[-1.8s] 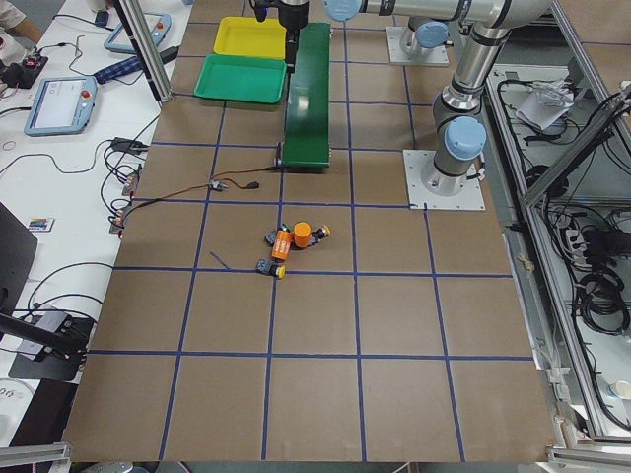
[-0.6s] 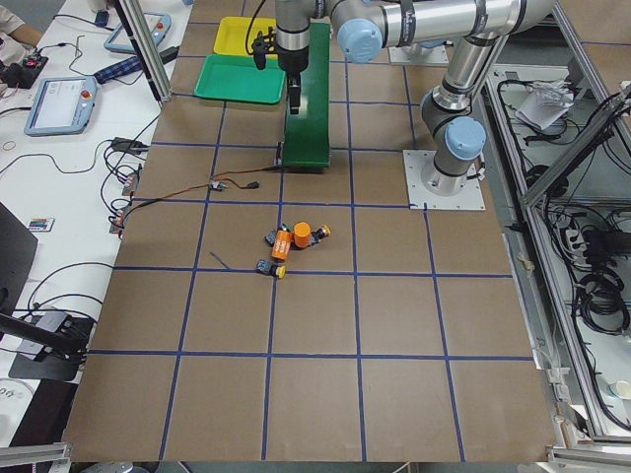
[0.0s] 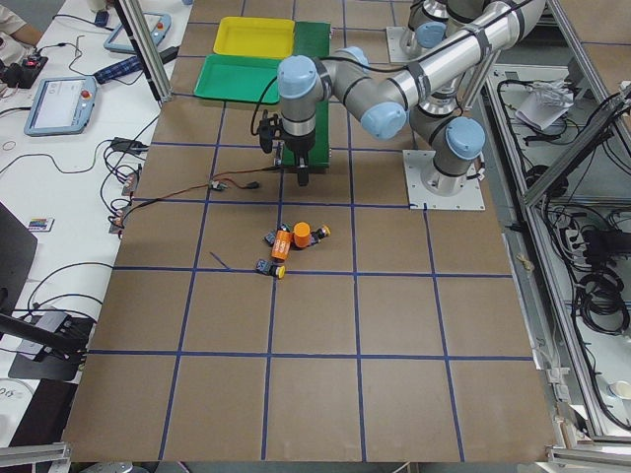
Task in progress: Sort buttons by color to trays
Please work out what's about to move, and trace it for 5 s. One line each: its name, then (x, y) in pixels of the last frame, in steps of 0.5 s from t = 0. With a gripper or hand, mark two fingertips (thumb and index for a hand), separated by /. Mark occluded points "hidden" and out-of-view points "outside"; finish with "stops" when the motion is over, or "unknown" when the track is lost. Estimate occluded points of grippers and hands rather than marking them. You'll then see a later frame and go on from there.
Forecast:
plain orange cylinder: (302, 235) (302, 235) (302, 234) (300, 232) (299, 226) (297, 190) (295, 154) (294, 138) (304, 137) (307, 134) (307, 130)
robot's left gripper: (304, 186)/(301, 161) (309, 239)/(310, 213) (306, 249)/(307, 223) (304, 246)/(305, 224) (299, 233)/(300, 219) (294, 192)/(296, 180) (296, 158)/(297, 146) (296, 142)/(298, 131) (305, 141)/(308, 130) (311, 138)/(314, 122) (309, 132)/(313, 111)

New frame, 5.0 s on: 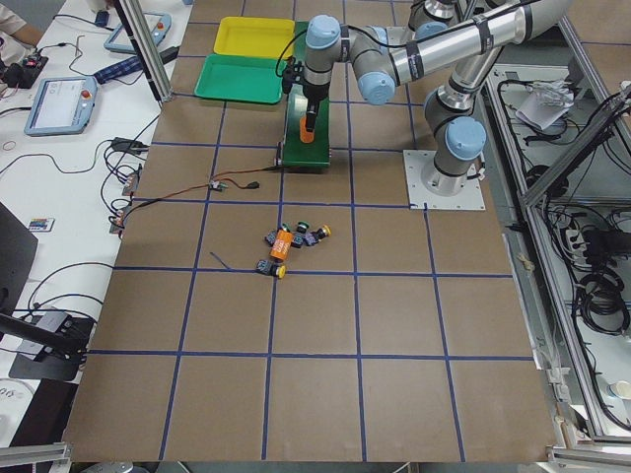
plain orange cylinder: (307, 130) (307, 126) (307, 122) (308, 118) (308, 114) (308, 111) (308, 108) (308, 104) hidden hidden hidden
yellow push button: (270, 268) (270, 268) (270, 268) (270, 268) (270, 268) (270, 268) (270, 268) (270, 268) (275, 247) (284, 205) (293, 164)
human hand: (38, 45)/(36, 51) (38, 45)/(36, 51) (38, 45)/(36, 51) (37, 43)/(35, 49) (30, 33)/(30, 39) (23, 22)/(25, 28) (17, 14)/(21, 20) outside outside outside outside
robot's left gripper: (309, 132)/(313, 111) (305, 164)/(307, 141) (292, 193)/(299, 171) (277, 218)/(290, 197) (261, 248)/(273, 224) (269, 277)/(278, 251) (277, 288)/(287, 263) (280, 285)/(287, 268) (277, 280)/(282, 269) (269, 243)/(277, 233) (281, 184)/(293, 179)

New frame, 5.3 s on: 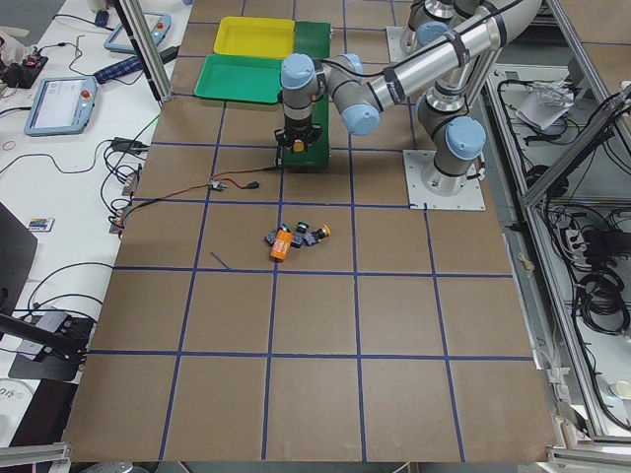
plain orange cylinder: hidden hidden hidden hidden (310, 79) (310, 76) (310, 72) (310, 69) (311, 66) (311, 63) (311, 60)
yellow push button: (298, 141) (301, 135) (304, 131) hidden hidden hidden (305, 115) (305, 111) (306, 108) hidden hidden
orange cylinder with white lettering: (281, 244) (281, 244) (281, 244) (281, 244) (281, 244) (281, 244) (281, 242) (280, 230) (279, 217) (287, 172) (295, 137)
human hand: outside outside outside outside (10, 46)/(3, 51) (23, 47)/(18, 53) (36, 48)/(33, 54) stops
robot's left gripper: (293, 154)/(304, 152) (299, 134)/(311, 135) (298, 133)/(317, 134) (289, 146)/(313, 146) (269, 193)/(295, 193) (262, 228)/(286, 230) (268, 243)/(290, 244) (270, 241)/(285, 242) (273, 216)/(288, 216) (285, 163)/(299, 163) (289, 129)/(302, 130)

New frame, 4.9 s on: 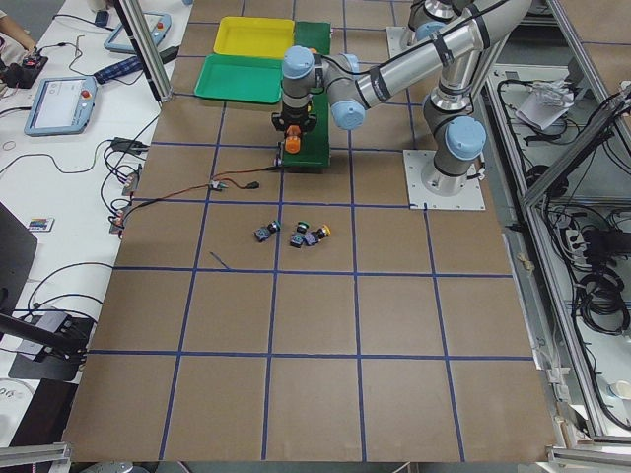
plain orange cylinder: (311, 60) hidden hidden hidden hidden (312, 46) (312, 44) (312, 41) (312, 39) stops
yellow push button: hidden hidden hidden hidden hidden (307, 86) (307, 83) (307, 80) (308, 77) (308, 74) (308, 72)
orange cylinder with white lettering: (293, 139) (300, 131) (307, 124) (310, 118) (308, 114) (306, 110) (306, 107) (307, 104) (308, 101) hidden hidden
green push button: (267, 231) (267, 231) (267, 231) (267, 231) (267, 231) (267, 231) (266, 229) (265, 227) (264, 226) (277, 182) (288, 146)
robot's left gripper: (287, 137)/(300, 138) (296, 119)/(309, 119) (299, 119)/(319, 118) (288, 142)/(310, 136) (280, 187)/(302, 175) (253, 210)/(281, 210) (251, 226)/(276, 234) (253, 232)/(274, 240) (254, 230)/(267, 235) (264, 190)/(279, 193) (282, 144)/(295, 144)
robot's right gripper: outside outside outside outside outside outside outside outside outside (314, 13)/(336, 7) (306, 28)/(328, 22)

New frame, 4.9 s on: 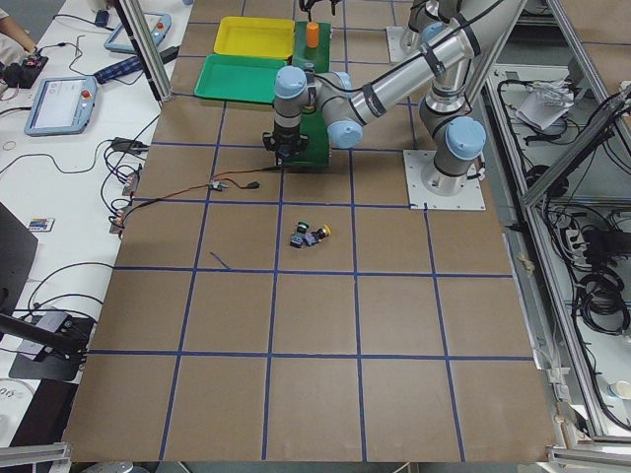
plain orange cylinder: (313, 34) (313, 33) (313, 31) hidden hidden hidden hidden hidden (313, 14) (313, 16) (313, 19)
yellow push button: (308, 72) hidden hidden hidden (310, 60) (315, 57) (314, 52) (300, 38) (280, 18) (276, 25) (274, 34)
orange cylinder with white lettering: hidden hidden hidden hidden (309, 84) (309, 81) (309, 78) (309, 75) (310, 71) hidden hidden
green push button: (286, 149) (294, 138) (302, 127) hidden hidden (309, 110) (309, 108) (309, 105) (309, 102) hidden hidden
green push button: (299, 235) (299, 235) (299, 235) (299, 235) (299, 235) (299, 235) (299, 235) (295, 230) (290, 223) (296, 186) (302, 148)
robot's left gripper: (278, 155)/(292, 156) (293, 129)/(306, 128) (300, 130)/(319, 127) (288, 165)/(310, 155) (286, 211)/(310, 203) (286, 224)/(309, 223) (287, 228)/(309, 227) (289, 230)/(306, 230) (286, 220)/(296, 220) (276, 171)/(285, 172) (294, 131)/(302, 131)
robot's right gripper: (310, 24)/(332, 18) (301, 37)/(322, 32) (298, 47)/(320, 42) (300, 57)/(321, 52) (306, 62)/(327, 56) (310, 64)/(329, 58) (312, 62)/(321, 59) (297, 44)/(307, 42) (277, 26)/(286, 24) (268, 28)/(277, 27) (266, 30)/(281, 27)

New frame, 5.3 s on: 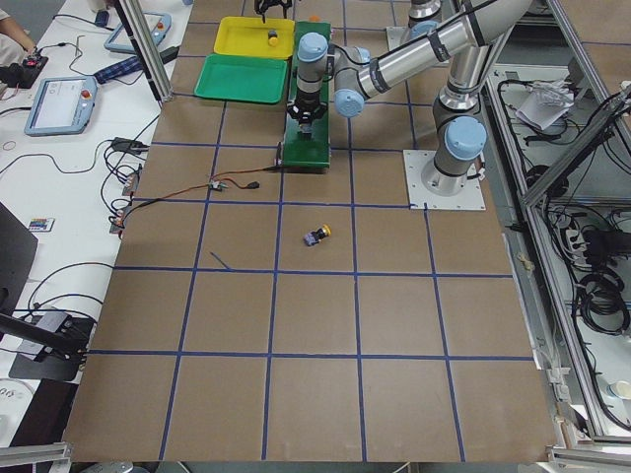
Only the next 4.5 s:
orange cylinder with white lettering: hidden hidden (310, 58) (310, 55) (310, 52) (311, 50) (311, 47) (312, 45) hidden hidden
green push button: (306, 127) hidden hidden hidden (306, 111) (306, 109) (306, 106) (307, 103) hidden hidden
yellow push button: (317, 236) (317, 236) (317, 236) (317, 236) (317, 236) (312, 227) (303, 211) (297, 190) (299, 159) (301, 127)
robot's left gripper: (300, 126)/(309, 126) (290, 123)/(309, 122) (289, 162)/(310, 159) (308, 209)/(333, 209) (309, 225)/(333, 233) (305, 236)/(324, 243) (301, 237)/(314, 241) (284, 184)/(298, 186) (288, 133)/(300, 132) (292, 119)/(309, 118)
robot's right gripper: (265, 24)/(284, 20) (278, 14)/(299, 11) (291, 24)/(313, 20) (298, 25)/(321, 21) (303, 32)/(326, 29) (301, 43)/(324, 40) (301, 58)/(322, 54) (301, 67)/(322, 63) (301, 70)/(321, 66) (305, 71)/(315, 68)

